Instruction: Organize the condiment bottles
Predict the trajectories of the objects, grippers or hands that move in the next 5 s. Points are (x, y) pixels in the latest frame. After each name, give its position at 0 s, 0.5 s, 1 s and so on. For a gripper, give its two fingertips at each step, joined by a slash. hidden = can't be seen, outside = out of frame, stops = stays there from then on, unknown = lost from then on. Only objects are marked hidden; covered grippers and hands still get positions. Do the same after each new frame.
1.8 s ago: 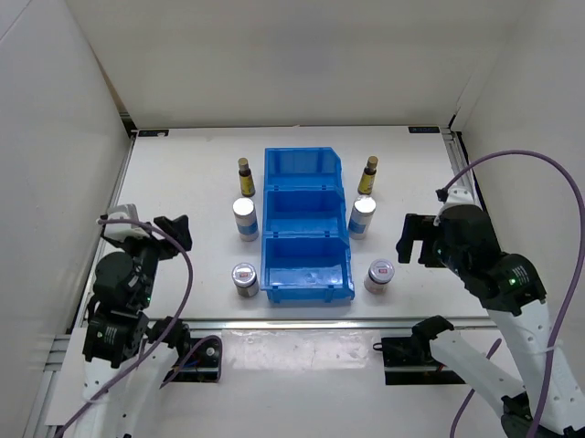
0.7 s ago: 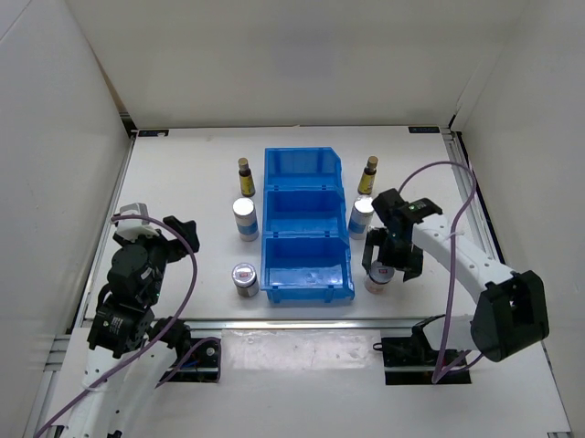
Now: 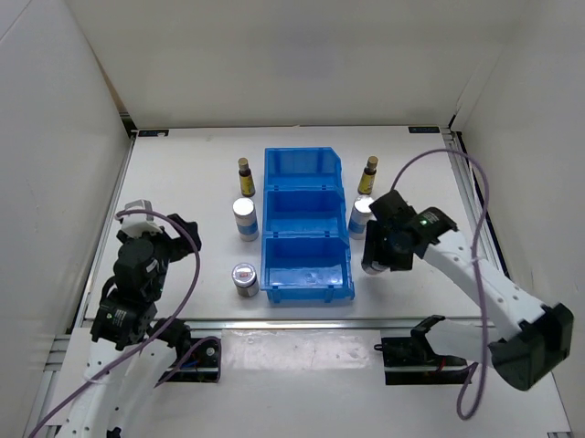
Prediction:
short jar with red-marked lid: (375, 258) (340, 258) (321, 261) (320, 265) stops
short jar with red-marked lid: (245, 279) (245, 279) (245, 279) (245, 279) (245, 279) (236, 266) (255, 249) (278, 257) (285, 266) stops
robot's left gripper: (162, 231)/(194, 222) (168, 234)/(200, 223) (196, 247)/(224, 235) (213, 268)/(241, 257) (229, 276)/(258, 268) (225, 271)/(248, 266) (233, 225)/(259, 220) (271, 244)/(295, 242) (273, 258)/(296, 257) (279, 227)/(312, 226) (191, 231)/(225, 225)
robot's right gripper: (366, 264)/(390, 268) (322, 260)/(345, 259) (308, 265)/(330, 267) (301, 262)/(336, 264) (319, 267)/(354, 271) (319, 266)/(354, 271) (336, 268)/(369, 279) (337, 268)/(368, 279) (337, 268)/(368, 279) (347, 212)/(384, 217) (352, 206)/(385, 208)

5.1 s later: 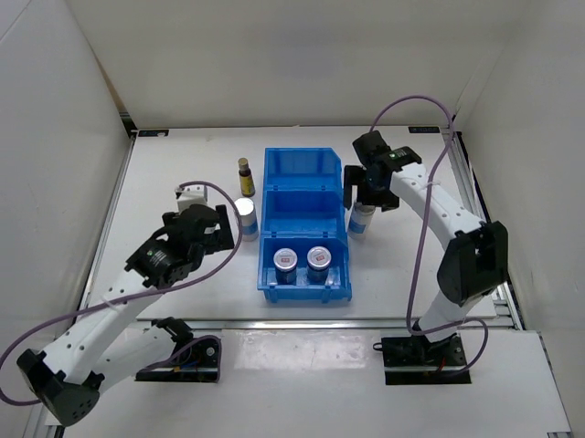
white shaker with blue label: (361, 217) (359, 207) (331, 187) (324, 209) stops
white shaker with blue label: (246, 219) (246, 219) (246, 219) (246, 219) (246, 219) (246, 219) (248, 184) (265, 192) (280, 209) stops
robot's left gripper: (191, 236)/(225, 231) (200, 234)/(233, 231) (200, 233)/(233, 230) (201, 234)/(234, 231) (209, 206)/(241, 203) (228, 204)/(256, 202) (226, 188)/(248, 185) (261, 167)/(284, 167) (270, 194)/(291, 194) (265, 184)/(296, 186) (189, 199)/(224, 199)
robot's right gripper: (351, 208)/(382, 209) (352, 203)/(373, 204) (324, 181)/(346, 179) (317, 204)/(338, 201) (330, 186)/(366, 184) (355, 239)/(388, 238) (355, 243)/(389, 243) (359, 249)/(393, 249) (366, 253)/(401, 253) (364, 213)/(399, 215) (359, 166)/(385, 171)

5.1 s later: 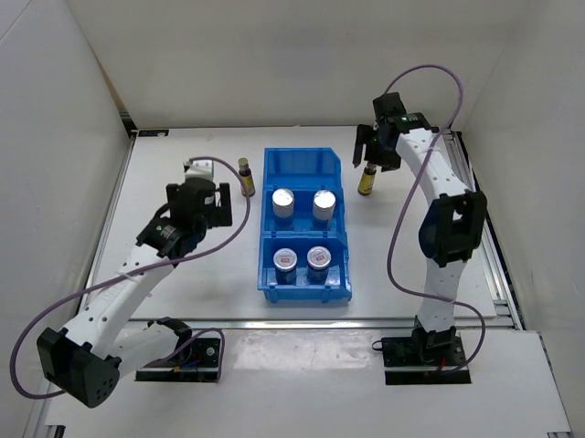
small yellow-label sauce bottle: (367, 176) (367, 176) (367, 176) (359, 173) (325, 162) (321, 171) stops
small yellow-label sauce bottle: (246, 178) (246, 178) (246, 178) (246, 178) (246, 178) (246, 178) (246, 178) (246, 178) (247, 176) (249, 167) (280, 145)
robot's left gripper: (188, 209)/(222, 208) (187, 210)/(221, 209) (187, 210)/(220, 209) (187, 210)/(220, 209) (187, 209)/(221, 208) (189, 210)/(222, 209) (206, 157)/(238, 154) (227, 162)/(250, 158) (241, 163)/(251, 162) (242, 150)/(253, 150) (272, 125)/(284, 126)
robot's right gripper: (357, 166)/(382, 170) (361, 156)/(377, 157) (366, 165)/(376, 166) (360, 158)/(370, 157) (322, 160)/(331, 159) (311, 166)/(338, 162) (343, 143)/(379, 140) (355, 211)/(389, 205) (358, 228)/(391, 223) (361, 229)/(395, 225) (367, 242)/(401, 239)

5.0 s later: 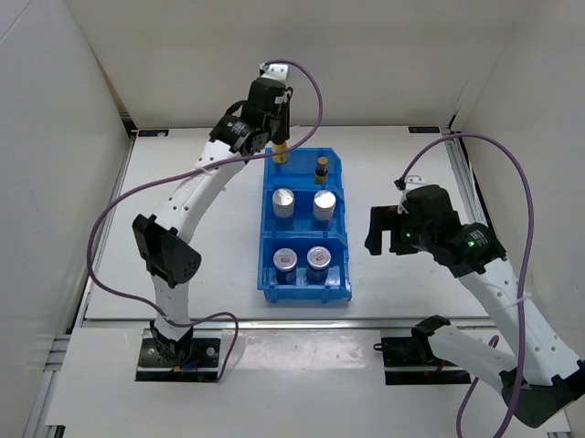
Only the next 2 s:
small yellow-label sauce bottle: (280, 144) (282, 171) stops
robot's left gripper: (272, 125)/(284, 126) (278, 160)/(288, 161) (271, 165)/(299, 166) (209, 164)/(244, 160) (156, 231)/(191, 228)
robot's right gripper: (367, 242)/(401, 239) (370, 247)/(404, 244) (375, 245)/(410, 244) (385, 233)/(422, 234) (393, 248)/(431, 247)

